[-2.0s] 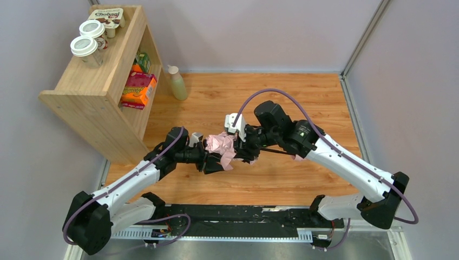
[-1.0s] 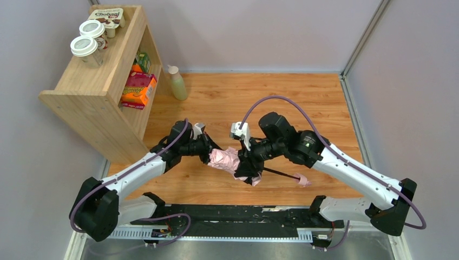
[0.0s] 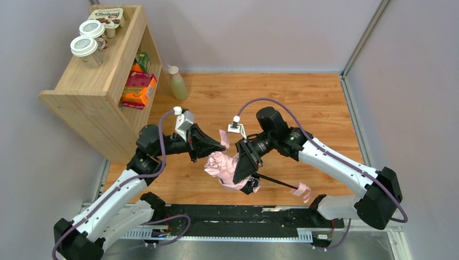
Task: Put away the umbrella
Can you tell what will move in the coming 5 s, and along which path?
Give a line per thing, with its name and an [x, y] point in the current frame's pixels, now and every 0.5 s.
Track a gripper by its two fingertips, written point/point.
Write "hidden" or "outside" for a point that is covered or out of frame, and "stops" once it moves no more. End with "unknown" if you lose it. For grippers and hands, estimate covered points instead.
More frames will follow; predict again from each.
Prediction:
pink folded umbrella: [251, 175] [248, 171] [245, 167] [243, 164] [248, 164] [253, 165] [257, 166] [263, 166] [268, 167] [266, 172] [264, 178]
robot's left gripper: [225, 148]/[225, 148] [221, 154]/[221, 154] [221, 166]/[221, 166] [217, 157]/[217, 157] [218, 155]/[218, 155] [222, 142]/[222, 142] [221, 144]/[225, 142] [215, 172]/[220, 161] [221, 185]/[227, 171] [227, 183]/[231, 174] [228, 181]/[230, 176]
robot's right gripper: [233, 180]/[232, 179] [232, 181]/[231, 181] [225, 177]/[223, 179] [225, 166]/[225, 169] [226, 165]/[227, 168] [230, 169]/[233, 167] [240, 167]/[241, 161] [246, 167]/[248, 160] [249, 168]/[251, 160] [248, 170]/[250, 163] [247, 171]/[249, 164]

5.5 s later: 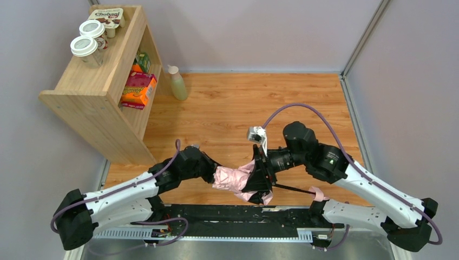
pink folded umbrella: [261, 184] [253, 199] [248, 186] [244, 178] [251, 164] [249, 164] [248, 164] [247, 156] [247, 156] [247, 161] [244, 163]
robot's left gripper: [231, 169]/[231, 169] [238, 141]/[238, 141] [236, 157]/[236, 157] [230, 168]/[230, 168] [230, 163]/[230, 163] [227, 163]/[227, 163] [231, 171]/[231, 171] [239, 187]/[239, 187] [204, 157]/[209, 163] [211, 153]/[215, 153] [219, 160]/[225, 155]
robot's right gripper: [241, 190]/[241, 182] [233, 197]/[233, 194] [227, 180]/[227, 181] [222, 173]/[222, 177] [228, 163]/[228, 167] [228, 163]/[230, 166] [231, 166]/[233, 169] [232, 156]/[234, 159] [231, 157]/[234, 160] [231, 159]/[234, 161] [228, 164]/[231, 163]

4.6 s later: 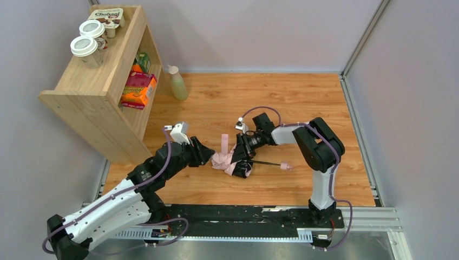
pink folded umbrella: [247, 162] [243, 163] [242, 164] [243, 164] [243, 164] [242, 164] [243, 165] [244, 166] [249, 162] [252, 150] [255, 150]
robot's left gripper: [208, 152]/[215, 151] [221, 157]/[227, 153] [226, 152]/[226, 152] [228, 150]/[228, 150] [229, 150]/[229, 150] [228, 150]/[229, 150] [227, 149]/[227, 149] [206, 132]/[209, 130] [206, 151]/[209, 147] [205, 161]/[208, 152] [206, 167]/[209, 155]
robot's right gripper: [230, 162]/[233, 163] [228, 163]/[231, 163] [227, 162]/[230, 162] [230, 156]/[241, 154] [227, 172]/[236, 157] [230, 171]/[236, 159] [230, 168]/[234, 161] [230, 169]/[235, 163] [234, 164]/[238, 158] [237, 153]/[242, 145] [239, 154]/[243, 145]

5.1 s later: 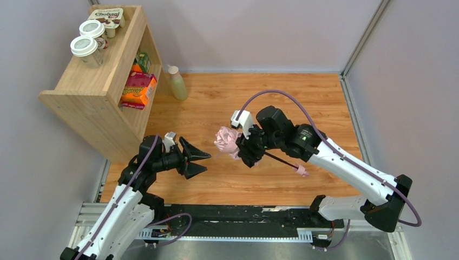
pink folded umbrella: [255, 150] [252, 152] [245, 151] [240, 150] [240, 154] [245, 168] [236, 176] [234, 171] [236, 168] [235, 169] [240, 173]
robot's left gripper: [207, 167]/[210, 155] [209, 165]/[213, 151] [215, 163]/[218, 150] [219, 161]/[222, 149] [222, 154]/[222, 154] [232, 152]/[232, 152] [223, 134]/[223, 134] [226, 139]/[226, 139] [222, 153]/[222, 153] [225, 155]/[225, 155] [221, 158]/[221, 158]
robot's right gripper: [239, 155]/[243, 146] [237, 157]/[241, 148] [232, 150]/[237, 141] [226, 154]/[231, 145] [222, 150]/[227, 141] [227, 178]/[230, 170] [227, 177]/[229, 176] [226, 175]/[228, 167] [239, 179]/[240, 170] [235, 173]/[235, 164] [229, 182]/[231, 175]

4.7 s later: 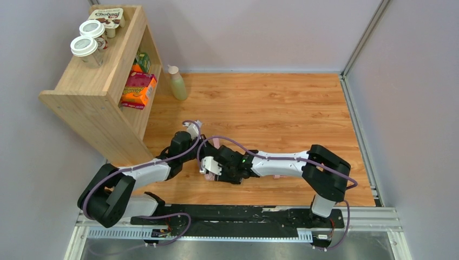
pink folded umbrella: [235, 169] [244, 177] [246, 173] [247, 172] [252, 171] [250, 161] [248, 160] [245, 158] [244, 156] [245, 156] [246, 160]
robot's left gripper: [221, 152]/[221, 152] [222, 158]/[222, 158] [224, 160]/[224, 160] [227, 160]/[227, 160] [230, 171]/[230, 171] [227, 160]/[228, 162] [217, 162]/[224, 160] [211, 161]/[218, 155] [215, 147]/[220, 144] [199, 170]/[206, 159] [191, 179]/[193, 162]
robot's right gripper: [230, 178]/[231, 169] [231, 181]/[233, 175] [231, 176]/[234, 174] [233, 174]/[237, 173] [236, 172]/[240, 173] [240, 163]/[244, 163] [240, 165]/[244, 163] [234, 160]/[238, 157] [229, 162]/[233, 158] [235, 159]/[238, 152] [239, 166]/[241, 157]

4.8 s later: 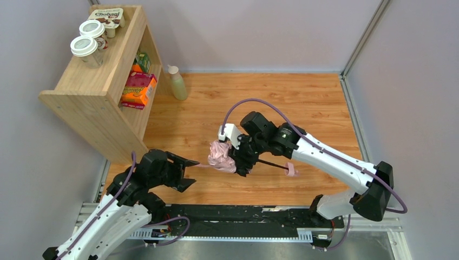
pink folded umbrella: [246, 159] [247, 162] [248, 164] [248, 166] [247, 174] [244, 179] [247, 178] [246, 179] [249, 176] [252, 173] [256, 172]
robot's left gripper: [195, 178]/[198, 163] [192, 178]/[195, 162] [198, 176]/[199, 166] [202, 168]/[202, 168] [222, 156]/[222, 156] [235, 142]/[235, 142] [232, 145]/[232, 145] [231, 154]/[231, 154] [235, 162]/[235, 162] [236, 170]/[236, 170] [238, 166]/[238, 166]
robot's right gripper: [237, 165]/[239, 156] [239, 168]/[241, 159] [239, 169]/[241, 160] [237, 173]/[238, 164] [234, 181]/[234, 172] [234, 187]/[234, 179] [235, 186]/[236, 180] [232, 183]/[234, 180] [234, 175]/[237, 175] [237, 175]/[241, 175] [240, 170]/[250, 167]

